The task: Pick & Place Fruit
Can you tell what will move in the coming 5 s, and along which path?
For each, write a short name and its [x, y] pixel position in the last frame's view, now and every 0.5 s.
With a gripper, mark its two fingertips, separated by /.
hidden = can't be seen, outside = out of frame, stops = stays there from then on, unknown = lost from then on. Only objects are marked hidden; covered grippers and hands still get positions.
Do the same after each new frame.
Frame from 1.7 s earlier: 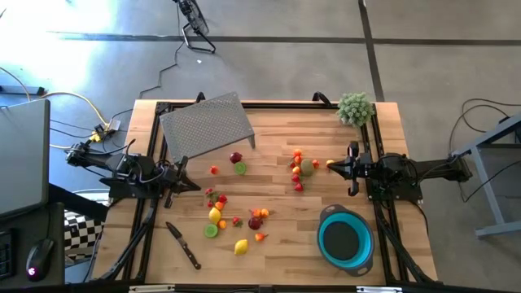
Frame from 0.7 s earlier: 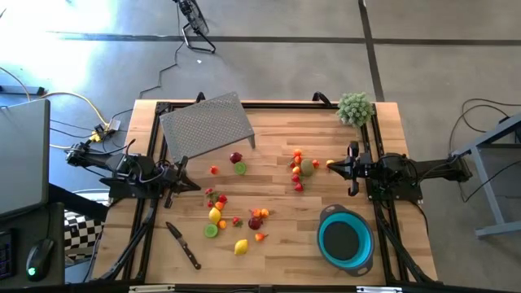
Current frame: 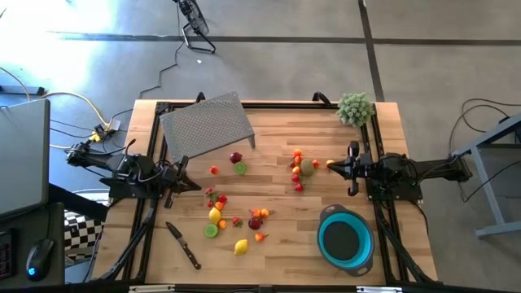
robot's right gripper: [328, 165]/[328, 165] [328, 165]/[328, 165] [328, 165]/[328, 165] [330, 162]/[330, 162] [322, 167]/[322, 167] [322, 172]/[322, 172] [331, 183]/[331, 183] [356, 197]/[356, 197] [355, 195]/[356, 194] [351, 205]/[360, 194] [351, 216]/[359, 202]

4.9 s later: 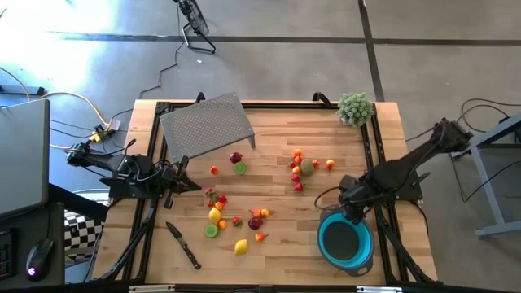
teal and gray collapsible colander: [345, 240] [345, 240] [345, 240] [345, 241] [344, 241] [344, 242] [329, 228] [310, 208] [282, 180] [281, 173] [284, 176]
robot's left gripper: [201, 189]/[201, 189] [201, 189]/[201, 190] [201, 189]/[201, 190] [201, 189]/[201, 190] [201, 189]/[201, 190] [201, 190]/[201, 190] [201, 190]/[201, 190] [201, 190]/[201, 190] [201, 190]/[201, 190] [202, 180]/[202, 181] [209, 172]/[209, 172]
robot's right gripper: [352, 214]/[360, 200] [350, 217]/[358, 203] [349, 221]/[355, 208] [351, 217]/[353, 213] [352, 215]/[353, 214] [352, 215]/[352, 214] [342, 206]/[342, 205] [323, 186]/[323, 185] [297, 160]/[297, 159] [294, 154]/[294, 154] [299, 156]/[299, 156]

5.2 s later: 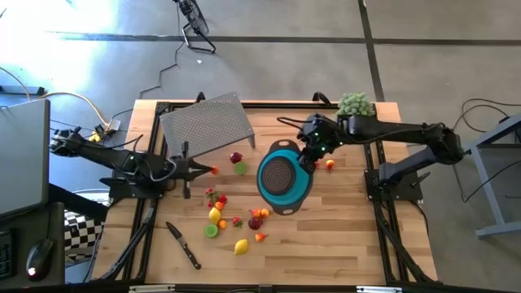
teal and gray collapsible colander: [285, 177] [289, 175] [299, 173] [288, 180] [277, 186] [279, 186] [279, 186] [278, 187] [278, 187] [275, 184] [272, 180]
robot's left gripper: [215, 169]/[215, 169] [238, 175]/[238, 175] [250, 179]/[250, 179] [249, 183]/[249, 183] [252, 184]/[252, 184] [256, 183]/[251, 192] [261, 189]/[255, 200] [261, 193]/[257, 200] [259, 197]/[257, 199] stops
robot's right gripper: [297, 159]/[297, 159] [301, 157]/[301, 157] [313, 157]/[313, 157] [299, 172]/[299, 172] [291, 171]/[291, 171] [292, 171]/[292, 171] [292, 172]/[292, 171] [291, 171]/[291, 171] [290, 171]/[291, 171] [285, 173]/[287, 171] [280, 165]/[283, 161]

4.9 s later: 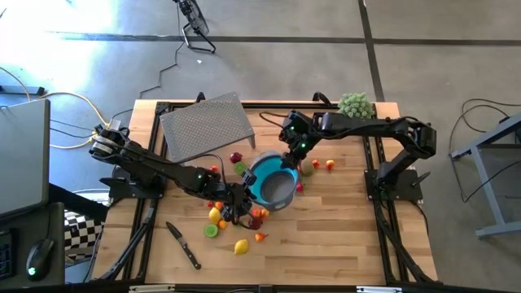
teal and gray collapsible colander: [272, 181] [272, 179] [271, 177] [271, 171] [272, 154] [250, 126] [233, 111] [228, 110] [222, 109] [207, 109] [200, 111]
robot's left gripper: [256, 196]/[256, 196] [256, 196]/[255, 196] [256, 194]/[256, 194] [258, 187]/[257, 188] [261, 177]/[260, 178] [247, 143]/[247, 144] [218, 117]/[219, 118] [222, 121]/[222, 121] [222, 125]/[222, 125] [212, 125]/[212, 125] [210, 127]/[210, 127]
robot's right gripper: [280, 167]/[283, 163] [284, 149]/[286, 144] [304, 147]/[304, 146] [301, 170]/[301, 170] [305, 182]/[305, 182] [305, 177]/[305, 177] stops

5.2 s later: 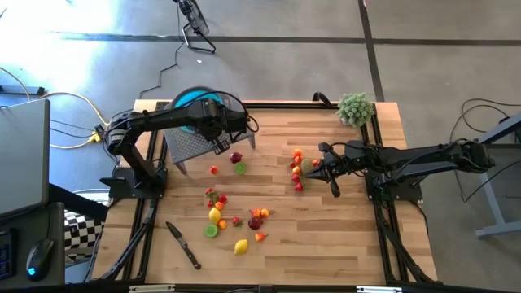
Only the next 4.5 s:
robot's left gripper: [208, 129]/[209, 129] [210, 127]/[212, 131] [210, 124]/[214, 132] [220, 115]/[226, 122] [244, 126]/[245, 129] [267, 160]/[267, 160] [253, 167]/[252, 167] [241, 171]/[241, 171] [239, 172]/[239, 173] [224, 171]/[224, 171]

